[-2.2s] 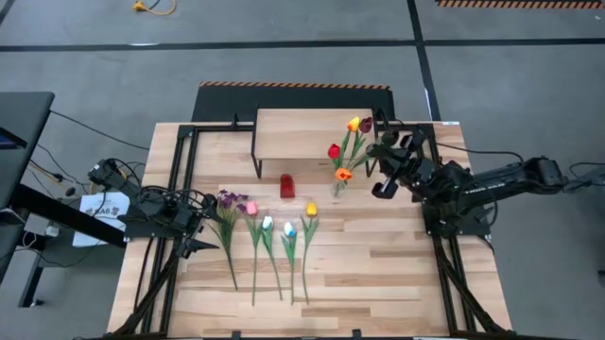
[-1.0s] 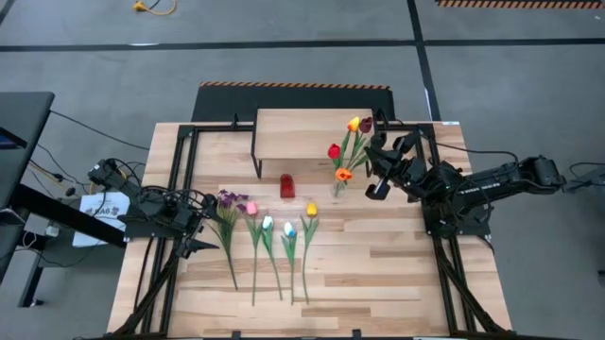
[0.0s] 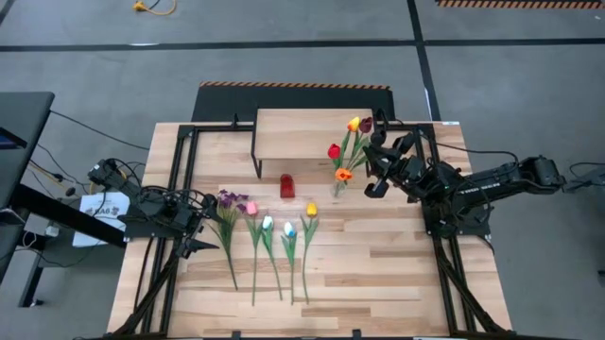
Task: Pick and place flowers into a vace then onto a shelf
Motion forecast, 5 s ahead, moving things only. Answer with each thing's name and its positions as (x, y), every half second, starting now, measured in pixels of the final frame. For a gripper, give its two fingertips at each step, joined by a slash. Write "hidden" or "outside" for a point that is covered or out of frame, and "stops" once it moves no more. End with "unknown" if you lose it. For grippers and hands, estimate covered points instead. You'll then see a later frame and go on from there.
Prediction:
robot's right gripper: (365, 146)/(366, 143) (364, 147)/(366, 144) (364, 147)/(366, 144) (361, 149)/(363, 146) (356, 155)/(361, 145) (354, 159)/(360, 148) (369, 169)/(373, 157) (377, 208)/(378, 194) (349, 242)/(347, 230) (323, 230)/(325, 223) (320, 225)/(323, 219)

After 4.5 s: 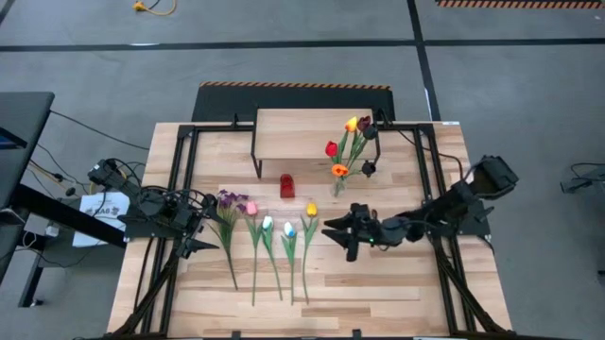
robot's right gripper: (323, 230)/(325, 223) (320, 225)/(323, 219) (323, 226)/(327, 220) (318, 237)/(322, 230) (315, 238)/(320, 234) (307, 245)/(311, 242) (302, 241)/(307, 239) (307, 240)/(312, 238) (306, 238)/(312, 236) (304, 244)/(309, 241) (311, 245)/(314, 244)

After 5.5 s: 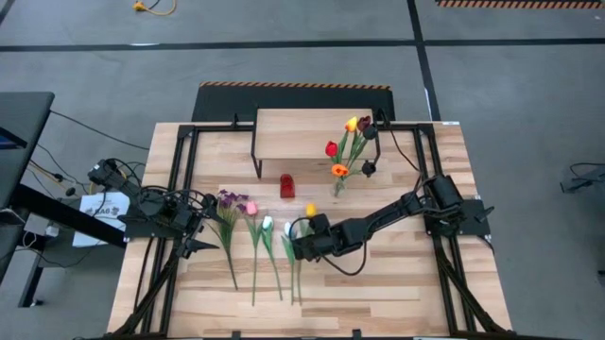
yellow tulip: (304, 246) (302, 247) (301, 247) (302, 248) (305, 248) (329, 259) (341, 262) (343, 256) (340, 249) (328, 247) (331, 252)
robot's right gripper: (310, 246)/(312, 246) (304, 249)/(308, 247) (301, 245)/(305, 244) (305, 242)/(305, 242) (312, 248)/(312, 248) (336, 256)/(336, 256) (346, 259)/(346, 259) (345, 254)/(345, 254) (341, 248)/(341, 248) (326, 245)/(326, 245) (327, 250)/(327, 250)

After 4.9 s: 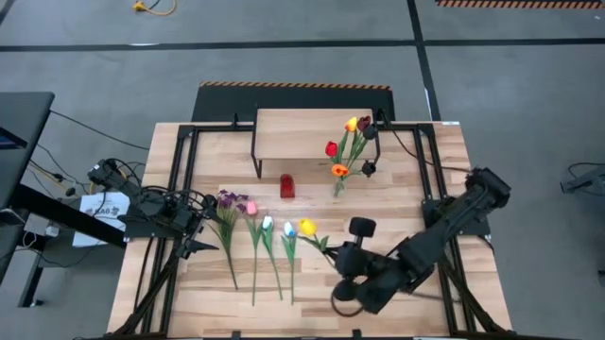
yellow tulip: (328, 253) (350, 248) (375, 223) (394, 190) (403, 158) (407, 138) (407, 134) (398, 129) (385, 127) (378, 130) (371, 134)
robot's right gripper: (326, 248)/(326, 248) (346, 255)/(346, 255) (370, 228)/(370, 228) (389, 193)/(389, 193) (401, 155)/(401, 155) (403, 141)/(403, 141) (401, 137)/(401, 137) (391, 134)/(391, 134) (381, 131)/(381, 131) (375, 134)/(375, 134) (367, 138)/(367, 138)

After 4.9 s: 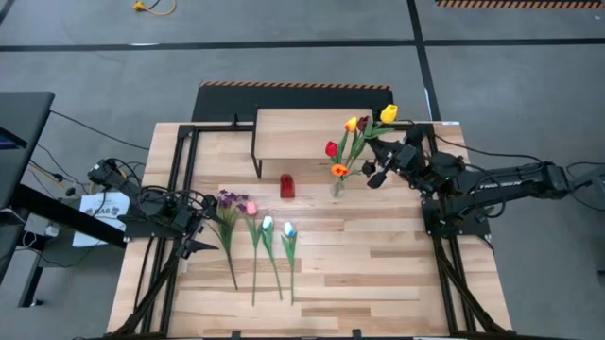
yellow tulip: (371, 134) (372, 136) (373, 138) (372, 134) (372, 134) (384, 136) (398, 138) (395, 136) (385, 139) (376, 142) (368, 147)
robot's right gripper: (367, 138)/(367, 138) (365, 140)/(365, 140) (372, 142)/(372, 142) (370, 137)/(370, 137) (371, 138)/(371, 138) (377, 139)/(377, 139) (392, 142)/(392, 142) (387, 140)/(387, 140) (378, 141)/(378, 141) (372, 144)/(372, 144) (366, 150)/(366, 150)

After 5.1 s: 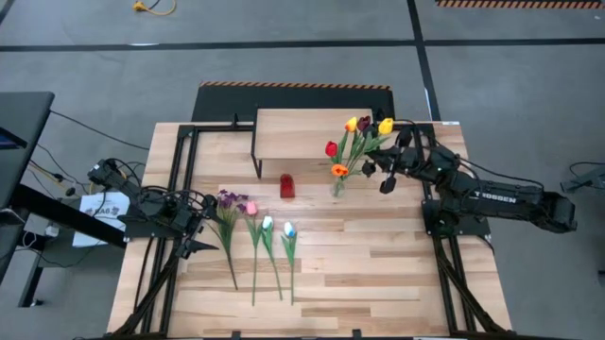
yellow tulip: (367, 148) (366, 150) (364, 152) (362, 156) (359, 160) (356, 159) (353, 158) stops
robot's right gripper: (366, 151)/(366, 151) (365, 152)/(365, 152) (364, 155)/(364, 155) (363, 158)/(363, 158) (361, 161)/(361, 161) (353, 162)/(353, 162) (353, 165)/(354, 160) (358, 169)/(360, 161) (363, 187)/(363, 180) (364, 213)/(363, 206) (363, 208)/(362, 201)

